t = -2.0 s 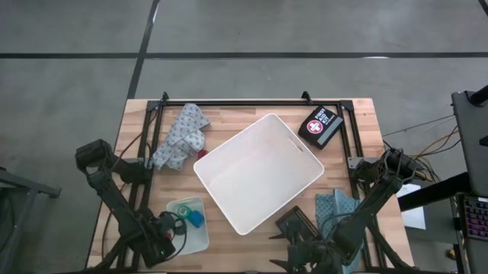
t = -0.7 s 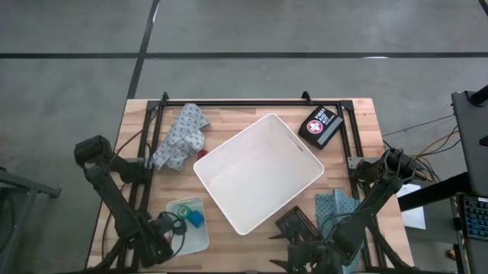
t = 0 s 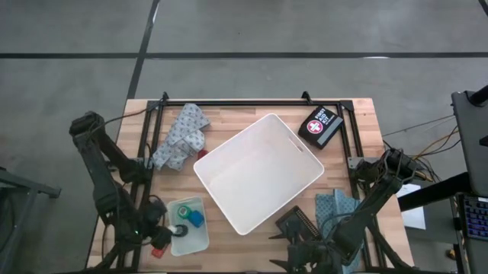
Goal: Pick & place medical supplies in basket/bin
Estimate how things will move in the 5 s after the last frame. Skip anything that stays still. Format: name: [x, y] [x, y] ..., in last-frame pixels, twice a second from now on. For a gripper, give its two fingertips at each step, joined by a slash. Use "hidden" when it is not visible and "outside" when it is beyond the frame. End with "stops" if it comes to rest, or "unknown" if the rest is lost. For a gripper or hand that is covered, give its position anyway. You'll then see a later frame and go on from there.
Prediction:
red bottle with white cap: [162, 244] [191, 243] [213, 246] [227, 252] [237, 256] [244, 255] stops
robot's left gripper: [165, 236]/[171, 241] [196, 225]/[196, 236] [214, 245]/[214, 258] [229, 245]/[229, 258] [240, 249]/[240, 262] [248, 249]/[248, 261] [248, 247]/[249, 259] [246, 246]/[246, 258] [244, 246]/[245, 259] stops

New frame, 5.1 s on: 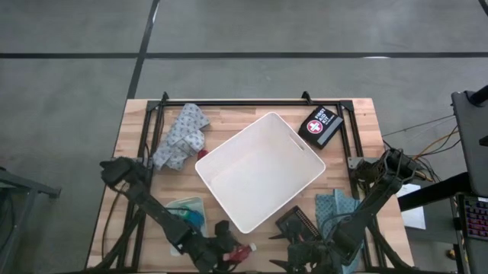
robot's left gripper: [242, 245]/[242, 262] [227, 234]/[221, 252] [211, 222]/[204, 240] [211, 223]/[204, 240] [210, 220]/[204, 237] stops
robot's right gripper: [269, 260]/[269, 239] [269, 260]/[269, 239] [269, 260]/[269, 239] [269, 260]/[269, 239] [269, 259]/[268, 238] [269, 259]/[268, 238] [267, 259]/[267, 238] [251, 265]/[250, 245] [250, 261]/[249, 243] stops

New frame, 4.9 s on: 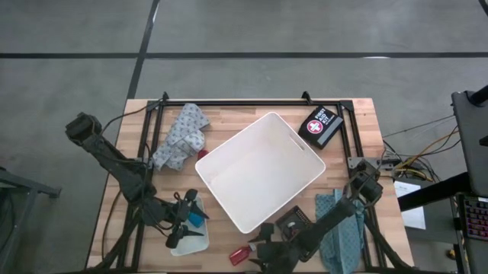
red bottle with white cap: [242, 254] [242, 254] [242, 253] [242, 252] [253, 254] [272, 259] [303, 240] [301, 234] [298, 232] stops
robot's right gripper: [248, 259]/[248, 242] [249, 258]/[249, 244] [250, 255]/[250, 245] [250, 253]/[250, 247] [255, 259]/[255, 252] [282, 263]/[282, 255] [311, 246]/[313, 239] [309, 240]/[312, 234] [304, 240]/[309, 232] stops

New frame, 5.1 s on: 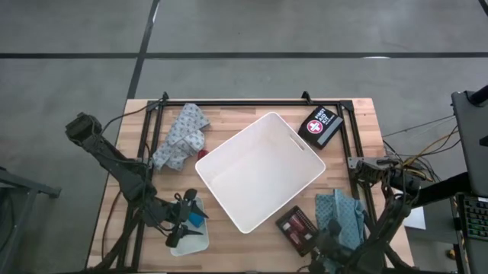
robot's left gripper: [208, 218]/[203, 234] [208, 218]/[203, 234] [208, 218]/[203, 234] [208, 218]/[203, 234] [208, 218]/[203, 234] [208, 218]/[203, 234] [199, 207]/[198, 221] [192, 181]/[195, 193] [191, 160]/[198, 170] [184, 156]/[194, 163] [188, 155]/[197, 160]
robot's right gripper: [301, 244]/[306, 233] [295, 260]/[296, 246] [279, 261]/[279, 247] [273, 256]/[273, 241] stops

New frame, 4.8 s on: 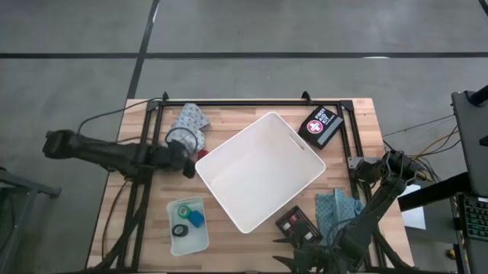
red bottle with white cap: [202, 158] [202, 158] [202, 158] [203, 158] [202, 158] [200, 154] [198, 150] [191, 142] [187, 151] [189, 181] [192, 216]
robot's left gripper: [186, 158]/[195, 163] [192, 156]/[200, 161] [197, 158]/[206, 162] [197, 160]/[206, 164] [198, 160]/[205, 163] [199, 160]/[206, 163] [196, 152]/[202, 155] [189, 146]/[193, 150] [192, 148]/[191, 158] [190, 172]/[185, 184] [198, 210]/[190, 223]

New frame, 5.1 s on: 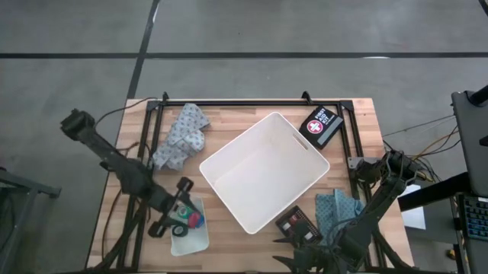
red bottle with white cap: [193, 221] [213, 257] [231, 268] [240, 265] [248, 258] [252, 252] stops
robot's left gripper: [199, 216]/[191, 229] [217, 251]/[210, 265] [237, 262]/outside [241, 258]/[239, 272] [251, 254]/[251, 267] [250, 245]/[252, 257] [250, 246]/[252, 257] [249, 243]/[252, 260] [250, 243]/[252, 262] [242, 239]/[244, 259] [227, 224]/[227, 245]

